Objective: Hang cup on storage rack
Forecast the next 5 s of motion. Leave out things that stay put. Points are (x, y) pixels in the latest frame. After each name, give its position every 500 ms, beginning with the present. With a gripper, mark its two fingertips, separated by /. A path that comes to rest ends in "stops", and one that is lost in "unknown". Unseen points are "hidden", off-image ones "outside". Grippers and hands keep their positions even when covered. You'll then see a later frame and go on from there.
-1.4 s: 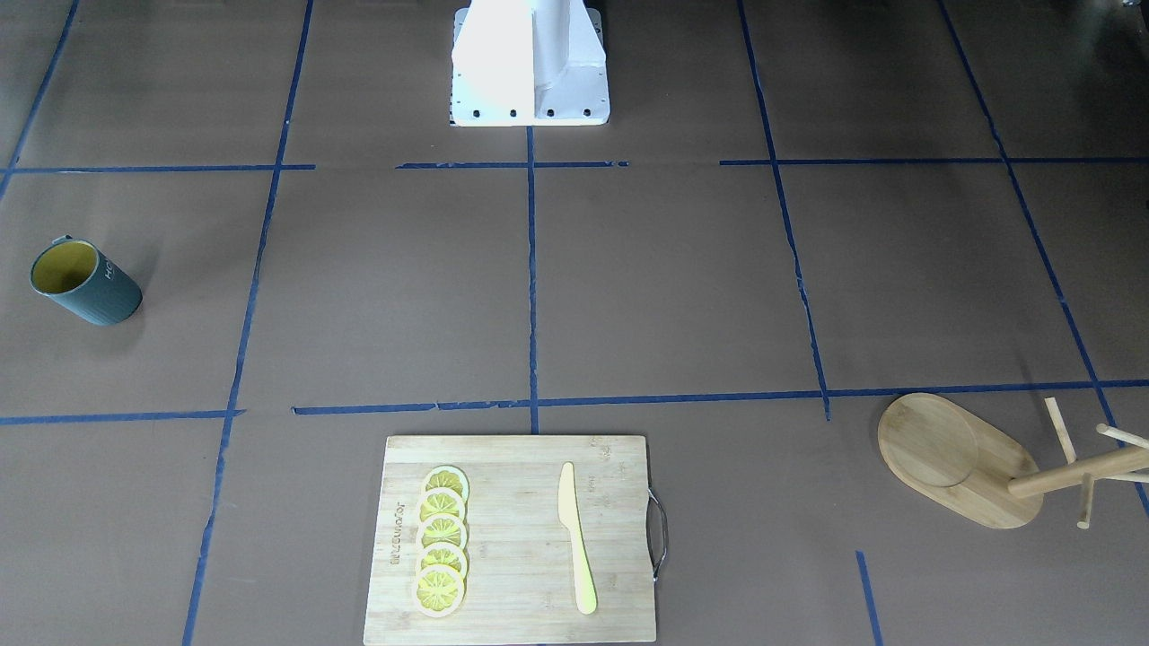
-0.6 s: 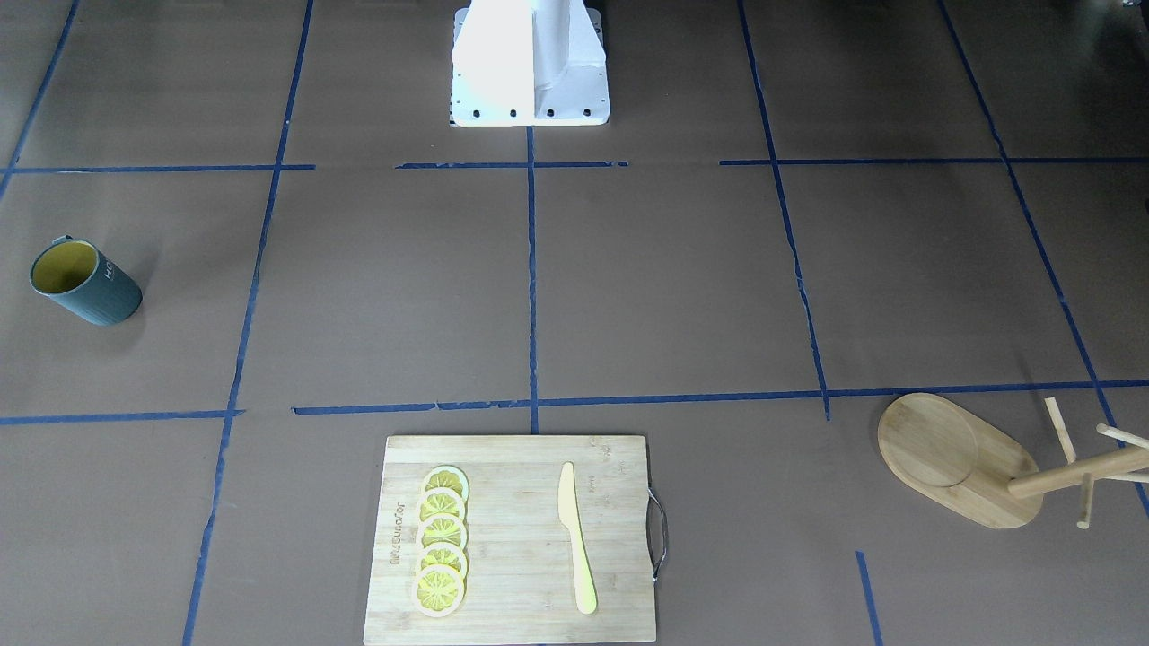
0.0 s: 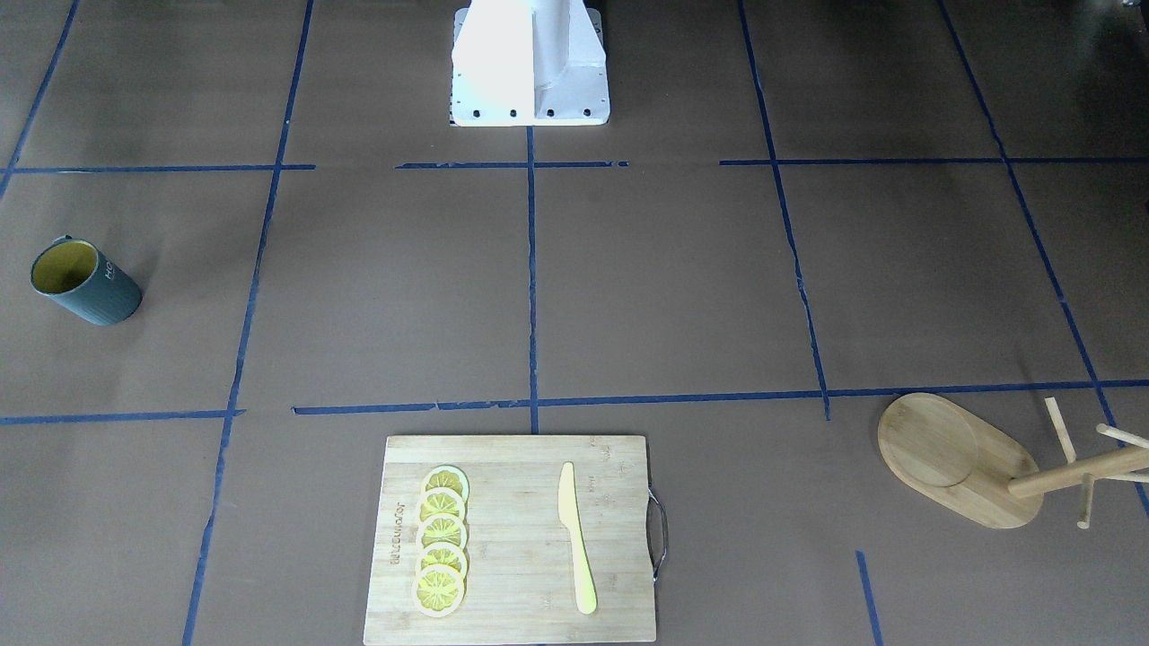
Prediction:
blue cup with yellow interior: (86, 282) (86, 282) (86, 282) (89, 281) (95, 279) (101, 276) (226, 269) (353, 262) (460, 258) (494, 263) (528, 268)
robot's right gripper: outside (45, 261)/outside (77, 267)/(9, 288) (89, 275)/(26, 296) (72, 288)/(60, 292) (79, 285)/(76, 286) (174, 280)/(171, 280) (336, 258)/(333, 256) (454, 246)/(452, 244) (529, 249)/(528, 247) (551, 257)/(544, 246)

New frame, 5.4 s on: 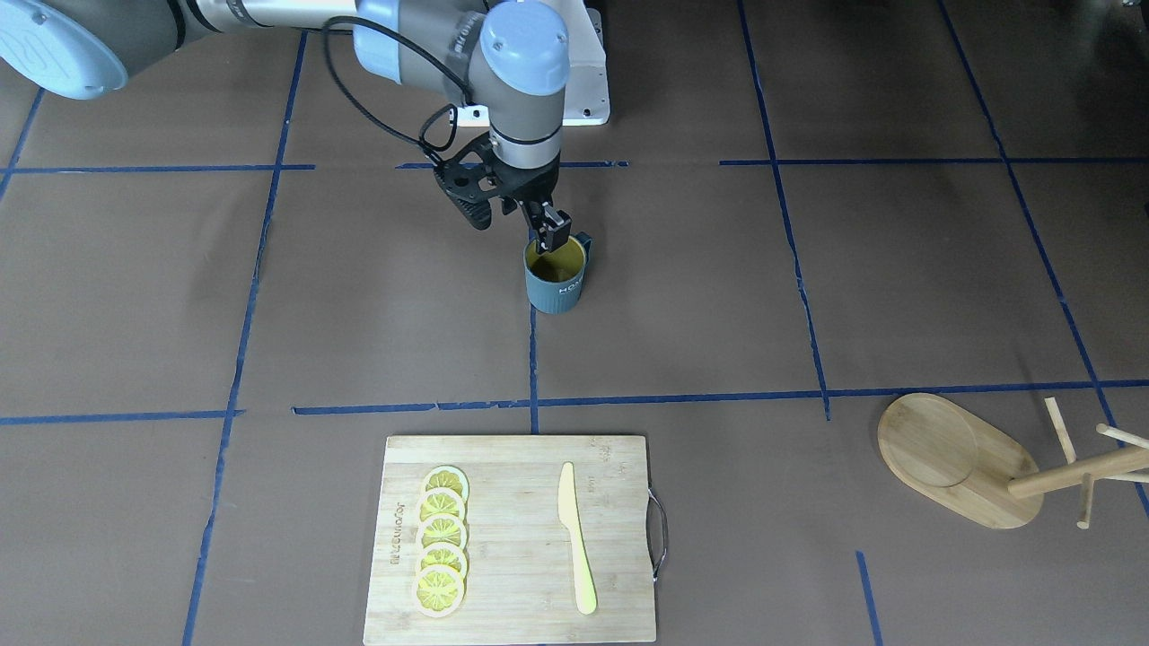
robot's left gripper: outside outside outside outside outside outside outside/(1092, 242) (982, 282)/(919, 244) (818, 292)/(763, 250) (686, 260)/(640, 221) (614, 239)/(573, 202)
robot's right gripper: (542, 249)/(511, 213) (435, 274)/(375, 242) (167, 308)/(84, 298) outside outside stops

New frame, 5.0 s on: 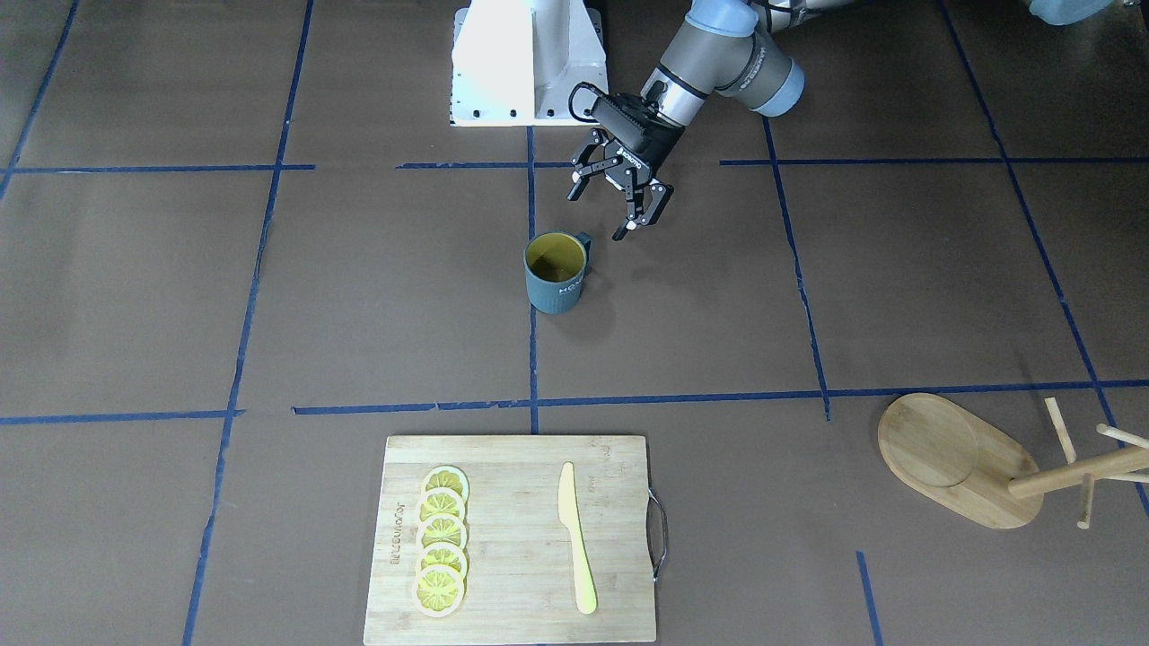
blue cup with yellow interior: (557, 273) (557, 273) (557, 273) (557, 273) (556, 276) (555, 278) (557, 276) (579, 286) (641, 321) (709, 354) (826, 378)
robot's left gripper: (614, 239)/(573, 202) (599, 248)/(559, 212) (608, 264)/(564, 228) (602, 274)/(558, 239) (597, 279)/(563, 252) (580, 271)/(570, 263) (568, 259)/(557, 251) (570, 262)/(559, 256) (606, 285)/(598, 281) (698, 317)/(699, 318) (834, 358)/(849, 363)

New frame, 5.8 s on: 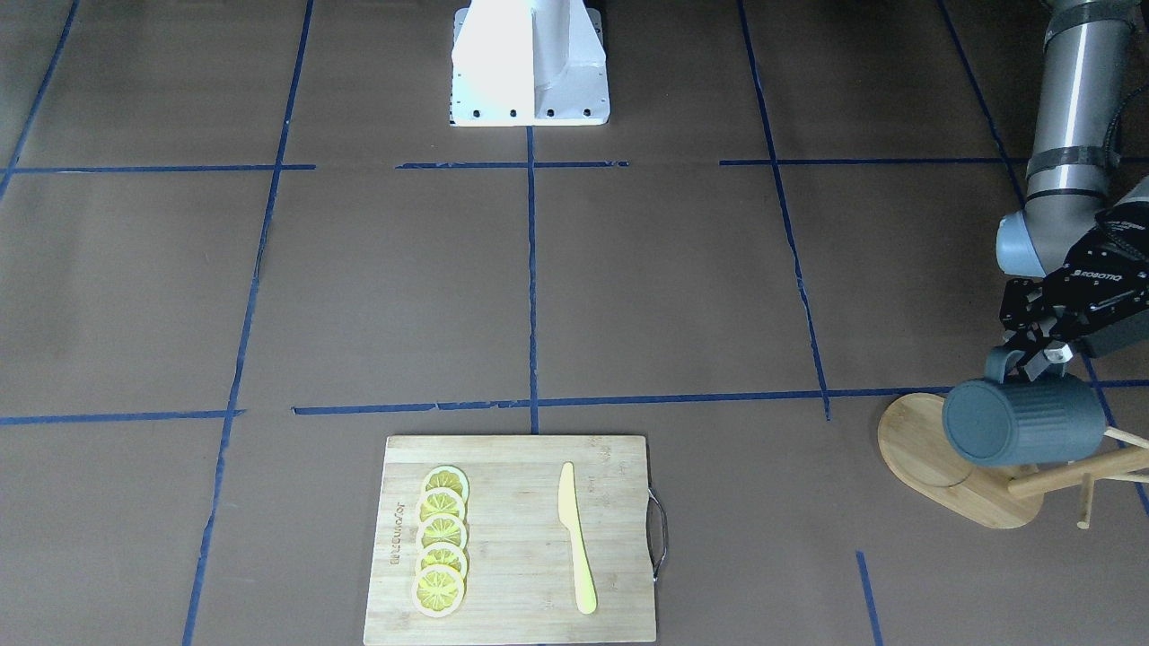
blue cup with yellow interior: (1023, 418) (1045, 416) (1067, 413) (1088, 411) (1089, 422) (1088, 440) stops
robot's left gripper: (998, 369)/(1019, 374) (1030, 360)/(1051, 365) (1059, 372)/(1081, 376) (1066, 366)/(1087, 371) (1066, 370)/(1088, 376) (1047, 360)/(1120, 379) (1037, 342)/(1123, 362) (1017, 293)/(1075, 297) (1053, 280)/(1076, 268) (1099, 298)/(1086, 275) (1136, 324)/(1094, 299)

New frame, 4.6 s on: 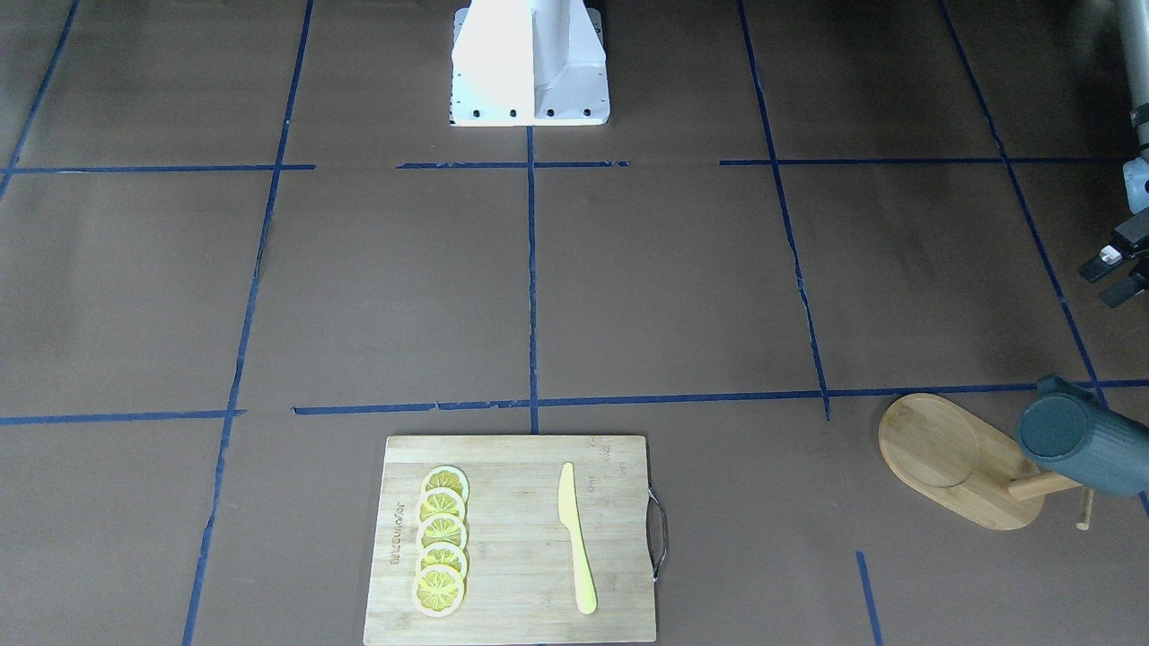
robot's left gripper: (1103, 301)/(1085, 278) (1145, 329)/(1099, 305) outside/(1124, 322) outside/(1139, 316) outside outside outside/(1145, 199) outside outside outside outside

